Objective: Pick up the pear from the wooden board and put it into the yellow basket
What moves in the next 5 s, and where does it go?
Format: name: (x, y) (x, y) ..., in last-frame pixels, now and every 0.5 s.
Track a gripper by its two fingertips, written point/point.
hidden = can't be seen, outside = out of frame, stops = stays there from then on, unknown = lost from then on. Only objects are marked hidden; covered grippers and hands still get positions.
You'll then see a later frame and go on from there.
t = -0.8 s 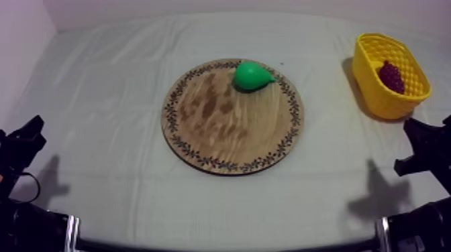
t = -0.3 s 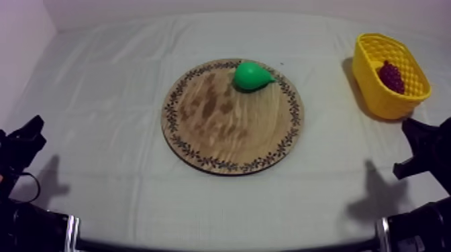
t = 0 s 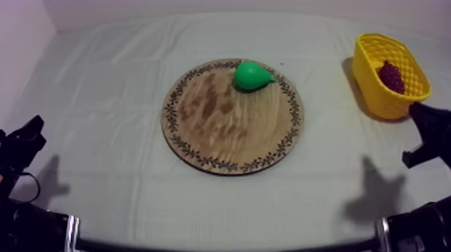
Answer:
green toy pear: (252, 76) (252, 76) (252, 76) (252, 76) (252, 76) (252, 76) (252, 76) (252, 76) (253, 76) (264, 49) hidden
robot's right gripper: (407, 108)/(408, 108) (388, 46)/(388, 45) (338, 13)/(339, 12) (290, 22)/(290, 22) (264, 32)/(265, 32) (259, 50)/(267, 24) (255, 69)/(263, 34) (250, 92)/(257, 60) (241, 100)/(247, 77) (249, 81)/(255, 61) (300, 6)/outside

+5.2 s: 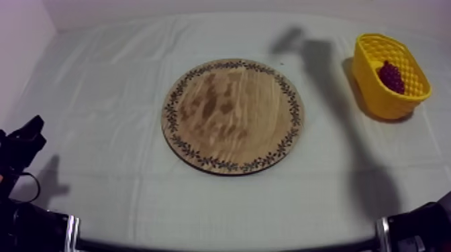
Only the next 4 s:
green toy pear: hidden hidden (381, 80) (385, 87) stops
robot's right gripper: outside (389, 33)/(414, 32) (374, 80)/(404, 80) (376, 57)/(410, 57) (395, 41)/(425, 41) (402, 85)/(424, 79) (405, 116)/(408, 114) (398, 122)/(402, 121) (400, 122)/(400, 121)

